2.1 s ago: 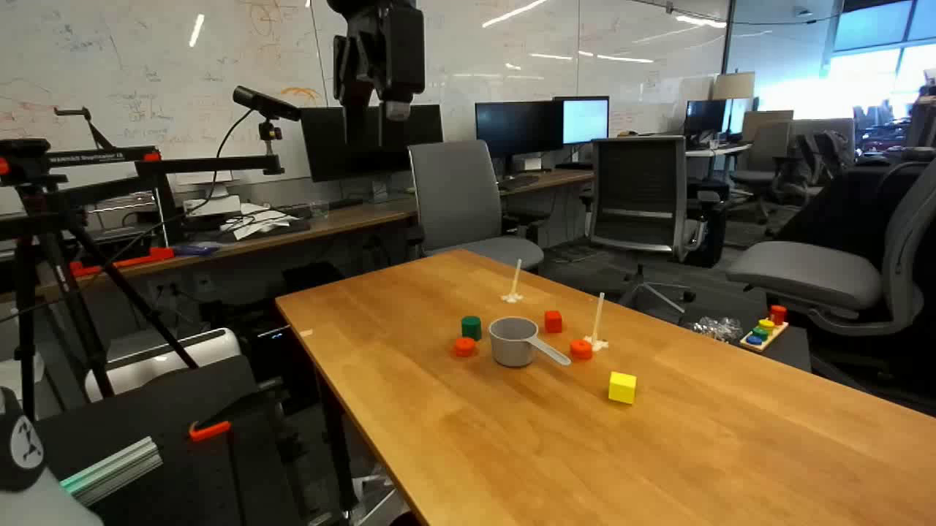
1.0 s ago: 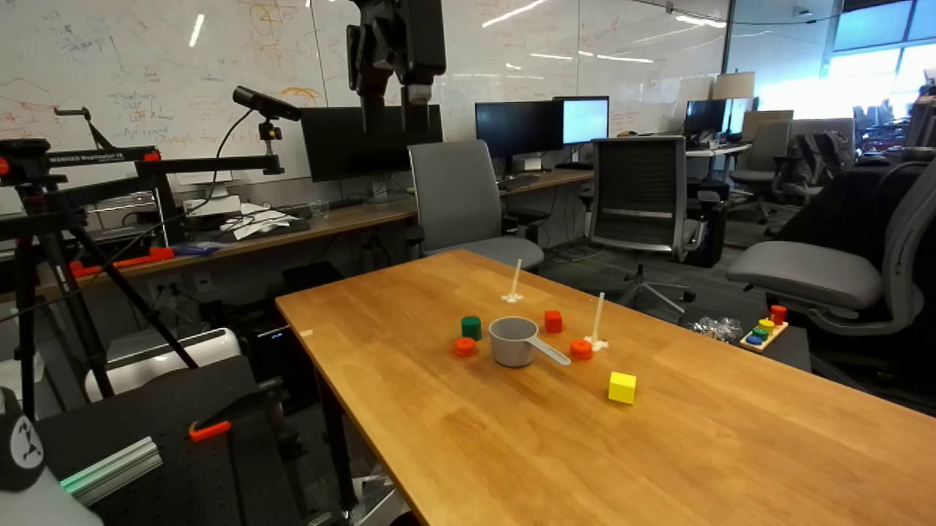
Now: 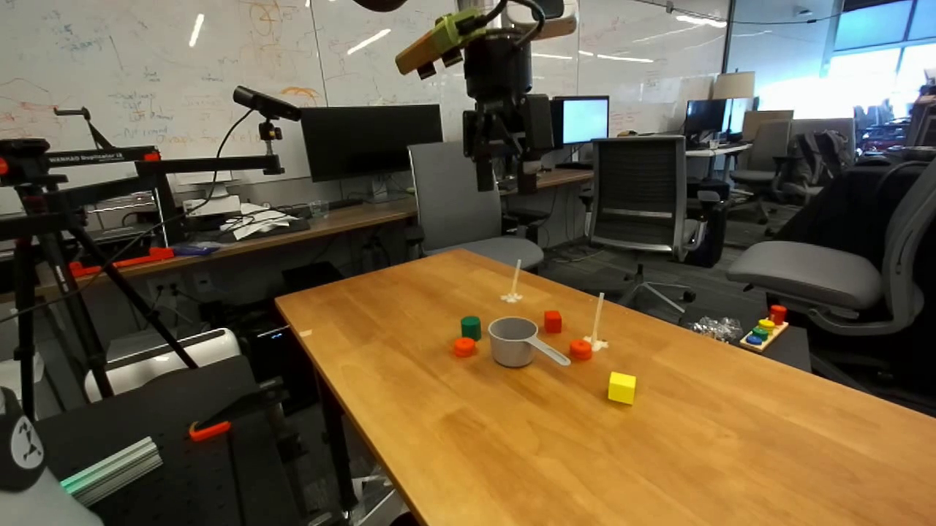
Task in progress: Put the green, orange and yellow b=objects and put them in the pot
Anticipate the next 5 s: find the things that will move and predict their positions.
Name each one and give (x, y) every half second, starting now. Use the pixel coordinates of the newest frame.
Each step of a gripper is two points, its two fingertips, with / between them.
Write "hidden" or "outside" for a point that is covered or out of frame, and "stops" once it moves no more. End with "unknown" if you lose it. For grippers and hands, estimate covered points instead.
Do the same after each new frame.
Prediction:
gripper: (529, 194)/(488, 192) (528, 192)/(488, 190) (499, 220)/(459, 220) (511, 250)/(469, 253) (504, 269)/(457, 274) (491, 271)/(441, 280) (488, 274)/(442, 285) (488, 283)/(444, 290) (492, 299)/(448, 301) (494, 312)/(451, 313) (496, 320)/(453, 320)

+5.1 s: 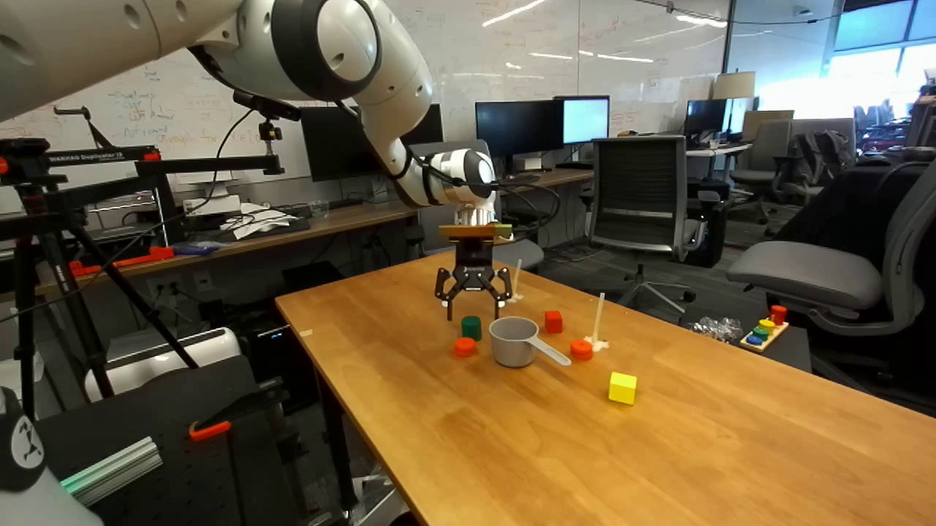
green cylinder block: (471, 327) (477, 328) (490, 313) (513, 275) (527, 256) (525, 273) (519, 303) (511, 339) stops
gripper: (497, 321)/(453, 321) (492, 329)/(466, 329) (499, 329)/(478, 329) (535, 279)/(513, 281) (539, 251)/(517, 254) (538, 275)/(515, 276) (531, 297)/(508, 297) (540, 294)/(493, 294) (559, 259)/(511, 263) (591, 200)/(543, 210) (603, 219)/(557, 227)

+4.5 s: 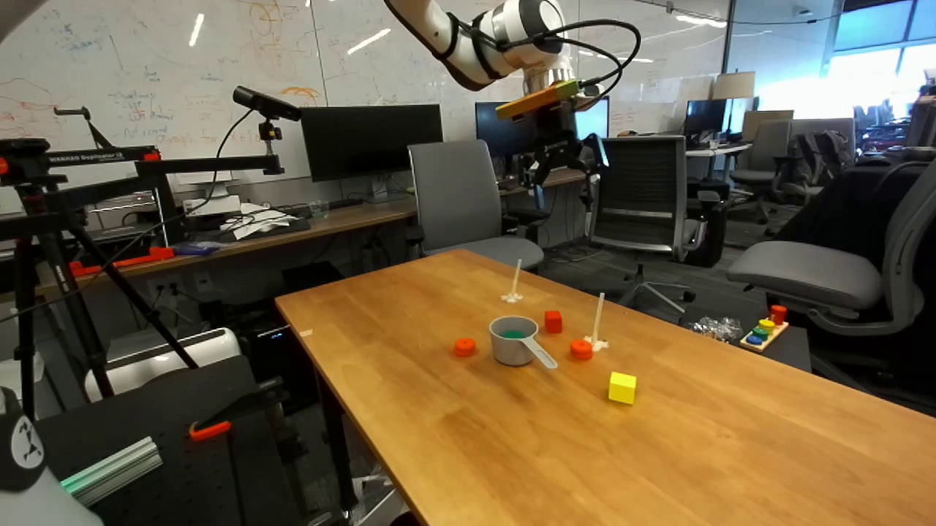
gripper: (593, 199)/(545, 209) (604, 222)/(557, 229) (601, 245)/(550, 249) (593, 253)/(540, 252) (593, 256)/(540, 254) (584, 269)/(534, 267) (583, 269)/(535, 266) (585, 272)/(536, 268) (583, 270)/(534, 266) (586, 273)/(537, 269) (576, 274)/(532, 275)

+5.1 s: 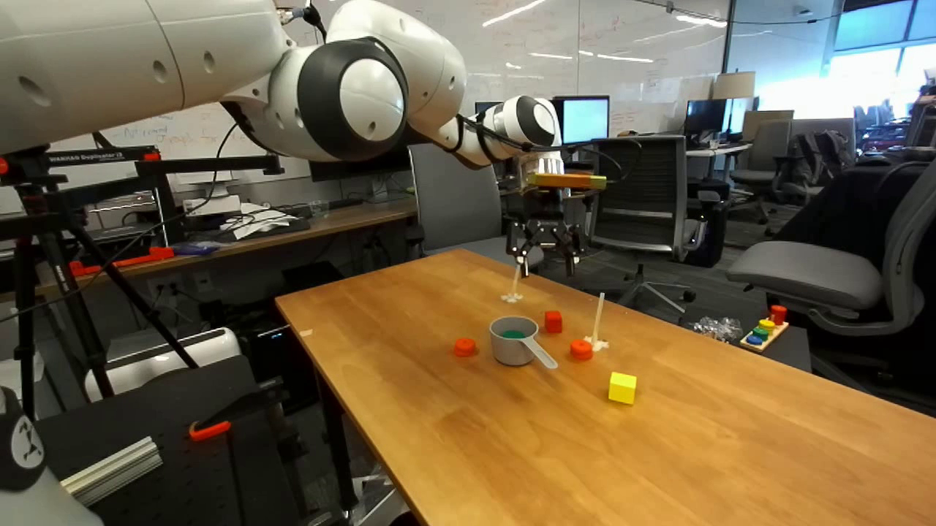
red-orange cube: (553, 321) (553, 321) (553, 321) (553, 321) (553, 321) (553, 321) (554, 321) (557, 322) (556, 316) (553, 298) (550, 294)
gripper: (572, 277)/(529, 278) (572, 291)/(530, 292) (571, 302)/(530, 304) (568, 317)/(527, 320) (574, 316)/(534, 321) (575, 313)/(538, 320) (567, 320)/(550, 323) (569, 321)/(555, 324) (567, 316)/(554, 319) (565, 297)/(551, 300) (563, 291)/(549, 294)

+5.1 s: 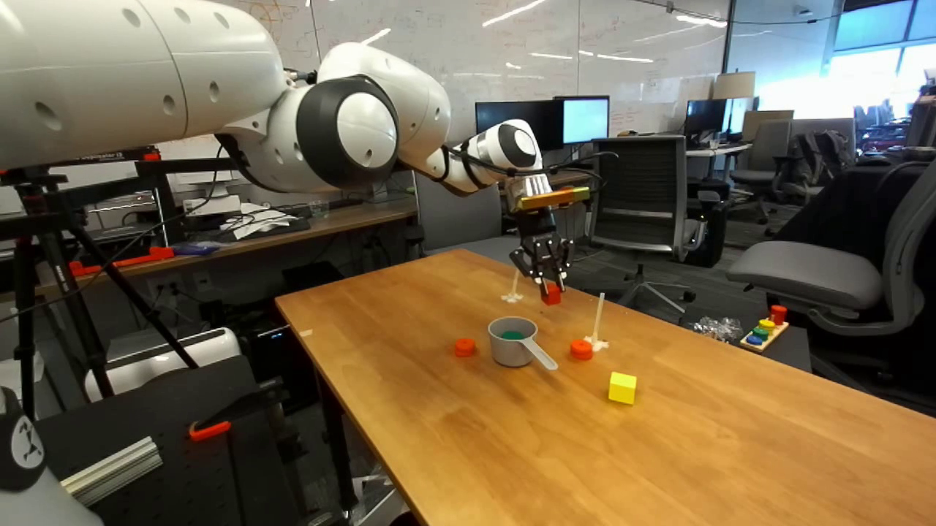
green cylinder block: (513, 340) (513, 340) (513, 340) (513, 340) (513, 340) (513, 340) (513, 340) hidden hidden (529, 351) (529, 351)
red-orange cube: (550, 294) (546, 282) (540, 272) (534, 277) (535, 286) (537, 303) (538, 320) (544, 316) (537, 313) (534, 307) (537, 298)
gray pot with handle: (518, 342) (518, 342) (518, 342) (518, 342) (518, 342) (518, 342) (518, 342) (529, 343) (533, 347) stops
gripper: (563, 292)/(549, 295) (561, 289)/(547, 292) (551, 268)/(538, 272) (546, 274)/(532, 277) (548, 283)/(533, 284) (538, 307)/(521, 304) (553, 319)/(536, 316) (561, 314)/(545, 314) (553, 310)/(538, 310) (546, 307)/(532, 307) (550, 292)/(535, 293)

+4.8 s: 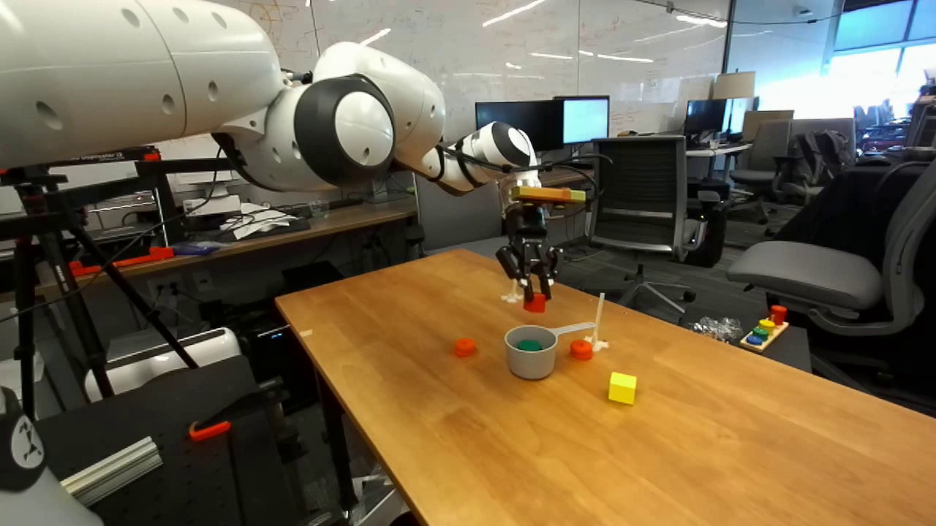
red-orange cube: (534, 302) (541, 292) (550, 294) (550, 310) (546, 326) (544, 338) stops
gripper: (548, 299)/(533, 300) (555, 284)/(540, 285) (564, 290)/(548, 290) (568, 306)/(551, 304) (557, 327)/(540, 323) (570, 321)/(529, 315) (579, 315)/(535, 313) (574, 316)/(531, 314) (515, 283)/(479, 286) (477, 258)/(446, 262) (485, 253)/(453, 259)

